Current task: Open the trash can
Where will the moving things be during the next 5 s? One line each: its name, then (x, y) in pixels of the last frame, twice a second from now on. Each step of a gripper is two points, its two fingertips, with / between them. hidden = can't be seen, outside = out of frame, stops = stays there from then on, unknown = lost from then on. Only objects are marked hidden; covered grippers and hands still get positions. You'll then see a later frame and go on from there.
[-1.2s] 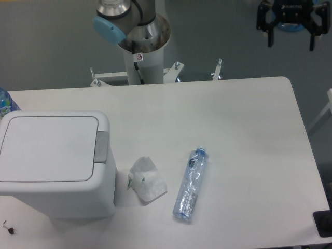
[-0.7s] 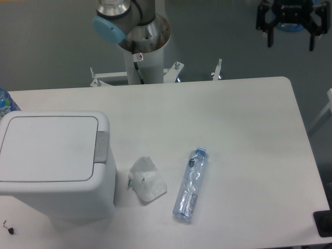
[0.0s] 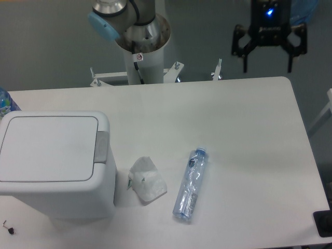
white trash can lid: (49, 148) (49, 148) (49, 148) (49, 148) (49, 148) (49, 148) (49, 148) (49, 148) (47, 148) (39, 145) (10, 138)
gripper: (289, 70)/(248, 70) (252, 98)/(212, 101) (214, 123)/(175, 127) (178, 147)/(138, 150) (159, 151)/(119, 153) (147, 151)/(107, 154) (144, 151)/(104, 154) (145, 152)/(105, 155) (145, 153)/(105, 156) (145, 154)/(105, 157) (144, 151)/(103, 154)

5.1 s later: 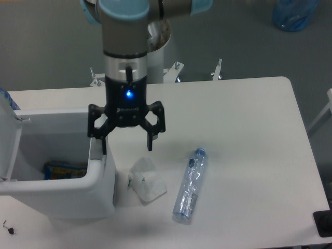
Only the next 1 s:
gripper: (148, 150)/(106, 154) (191, 133)/(151, 140) (228, 117)/(189, 124)

